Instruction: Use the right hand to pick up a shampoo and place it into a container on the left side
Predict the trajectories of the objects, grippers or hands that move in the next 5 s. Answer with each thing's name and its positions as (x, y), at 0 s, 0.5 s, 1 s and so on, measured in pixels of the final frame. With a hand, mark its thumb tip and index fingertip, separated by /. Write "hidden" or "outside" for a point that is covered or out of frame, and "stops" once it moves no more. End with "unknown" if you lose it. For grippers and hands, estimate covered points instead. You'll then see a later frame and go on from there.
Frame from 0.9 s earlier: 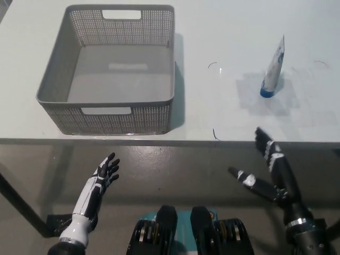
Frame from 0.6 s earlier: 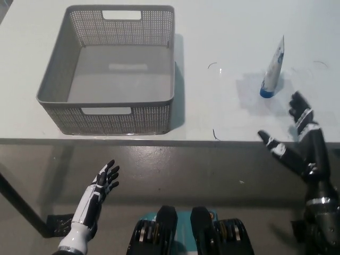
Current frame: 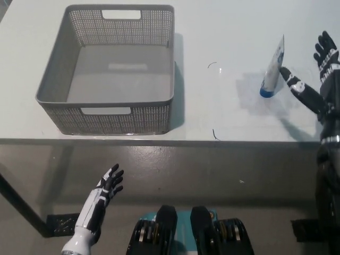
white shampoo tube with blue cap: (273, 70) (273, 70) (273, 70) (275, 71) (276, 68) (256, 27) (210, 2) (148, 19) (134, 49) (140, 62) (138, 70)
left robot hand: (110, 178)/(117, 165) (112, 196)/(121, 184) (112, 193)/(122, 181) (114, 189)/(122, 175) (114, 187)/(122, 174) (115, 185)/(123, 171) (117, 182)/(124, 168) (121, 180)/(128, 166) (127, 178)/(134, 164) (130, 175)/(137, 161) (132, 176)/(138, 162)
right robot hand: (282, 69)/(325, 32) (265, 58)/(298, 37) (252, 61)/(285, 45) (257, 61)/(274, 48) (256, 61)/(267, 43) (243, 26)/(251, 16) (195, 2)/(201, 0) (126, 21)/(127, 0) (111, 53)/(109, 20) (118, 65)/(117, 34) (122, 51)/(128, 24)

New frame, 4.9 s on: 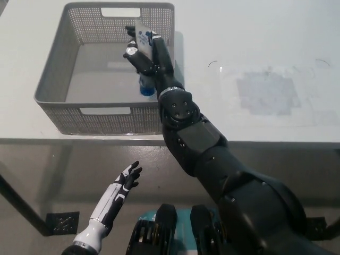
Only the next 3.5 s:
white shampoo tube with blue cap: (146, 59) (108, 112) stops
right robot hand: (124, 56)/(126, 28) (110, 31)/(139, 7) (143, 12)/(180, 3) (201, 38)/(243, 16) (253, 128)/(291, 81) (252, 181)/(283, 142) (250, 180)/(277, 145) (250, 175)/(275, 141)

